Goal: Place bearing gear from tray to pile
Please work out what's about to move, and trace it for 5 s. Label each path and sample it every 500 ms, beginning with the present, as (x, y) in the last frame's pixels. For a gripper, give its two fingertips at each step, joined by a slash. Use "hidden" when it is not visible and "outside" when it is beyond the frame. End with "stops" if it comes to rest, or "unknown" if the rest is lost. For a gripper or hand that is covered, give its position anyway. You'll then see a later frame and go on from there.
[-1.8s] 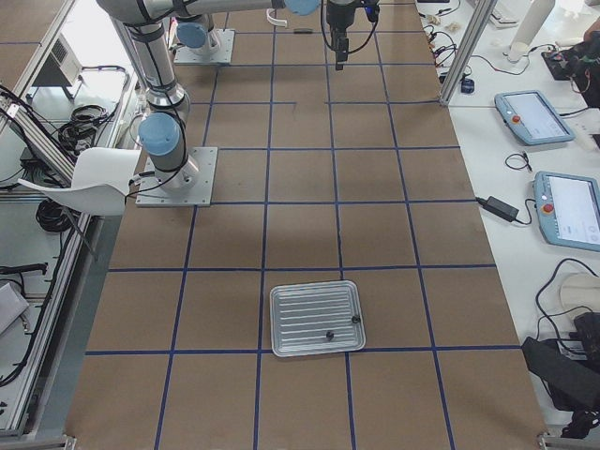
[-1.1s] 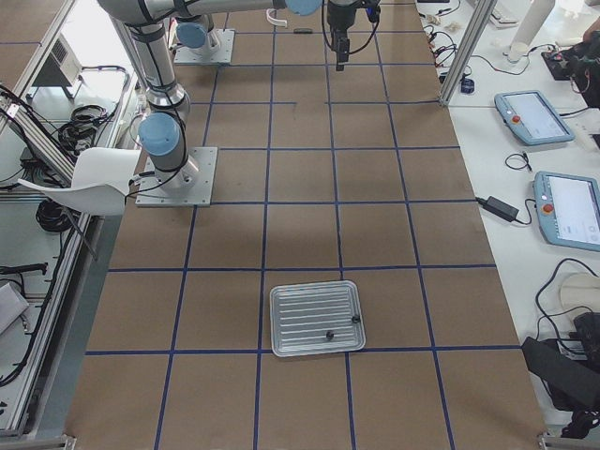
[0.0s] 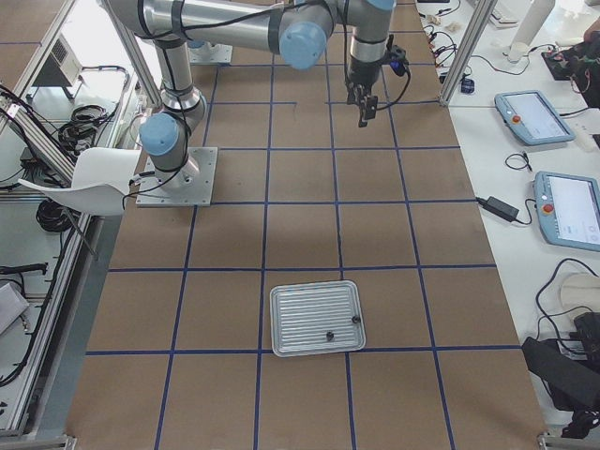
small black bearing gear: (330, 335) (330, 335) (330, 335) hidden hidden hidden hidden (381, 240) (363, 193) (345, 141) (329, 98)
robot's right gripper: (351, 99)/(361, 120) (356, 216)/(374, 241) (339, 293)/(361, 314) (329, 318)/(351, 335) (321, 329)/(341, 344) (324, 333)/(335, 342) (331, 318)/(338, 325) (373, 212)/(381, 219) (372, 110)/(377, 116) (343, 89)/(344, 94) (327, 96)/(327, 101)

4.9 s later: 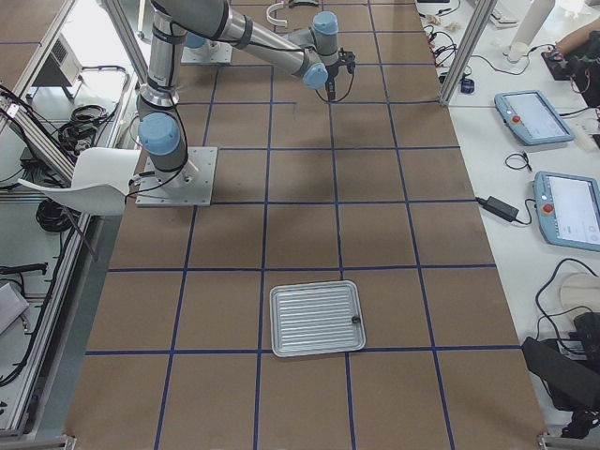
small black bearing gear: (329, 98) (328, 98) (327, 98) (327, 98) (327, 98) (327, 98) (327, 98) (329, 93) (333, 81) hidden hidden
robot's left gripper: outside outside outside (334, 19)/(335, 28) (331, 65)/(333, 76) (329, 83)/(331, 96) (327, 93)/(328, 104) (331, 97)/(331, 101) (336, 84)/(336, 88) (331, 47)/(331, 50) (317, 15)/(316, 18)
robot's right gripper: (329, 96)/(330, 101) (327, 94)/(329, 103) (341, 79)/(346, 95) (334, 64)/(339, 82) (336, 78)/(341, 97) (343, 176)/(356, 200) (348, 265)/(364, 291) (359, 293)/(374, 320) (354, 304)/(364, 328) (351, 308)/(361, 330) (350, 311)/(358, 329)

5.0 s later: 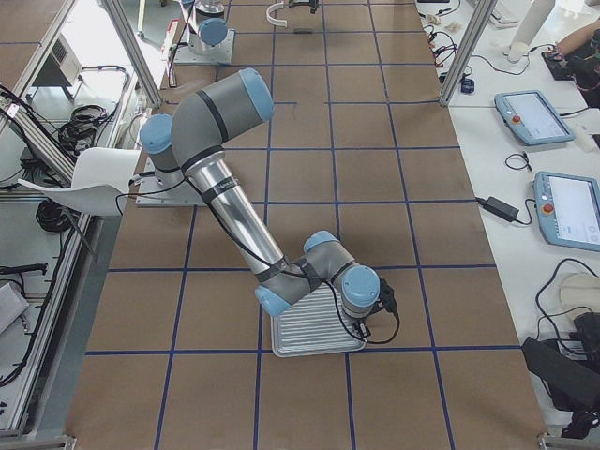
small black bearing gear: hidden hidden hidden (382, 223) (380, 150) (366, 109) (345, 99) (333, 98) stops
robot's left gripper: (315, 13)/(314, 16) (302, 12)/(301, 15) (301, 15)/(300, 18) (320, 9)/(317, 15) (331, 23)/(329, 29) (337, 40)/(336, 46) (334, 49)/(335, 56) (333, 51)/(334, 57) (333, 63)/(334, 71) (333, 83)/(335, 93) (333, 95)/(334, 103)
robot's right gripper: (350, 311)/(357, 329) (352, 316)/(356, 324) (353, 307)/(356, 314) (371, 234)/(375, 240) (378, 147)/(380, 153) (360, 97)/(360, 102) (336, 93)/(335, 97) (344, 80)/(343, 95) (353, 59)/(354, 78) (337, 56)/(340, 74) (334, 52)/(338, 70)

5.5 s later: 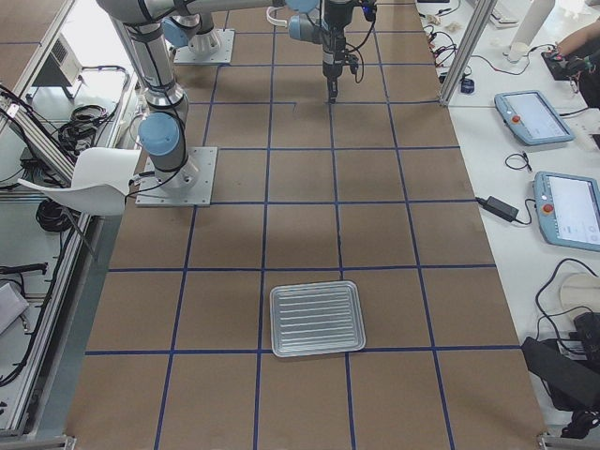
robot's left gripper: (334, 97)/(334, 100) (336, 66)/(337, 70) (326, 26)/(326, 29) (308, 5)/(308, 7) (299, 10)/(298, 12) (298, 12)/(298, 14) (301, 10)/(301, 12) (312, 1)/(311, 6) outside outside outside

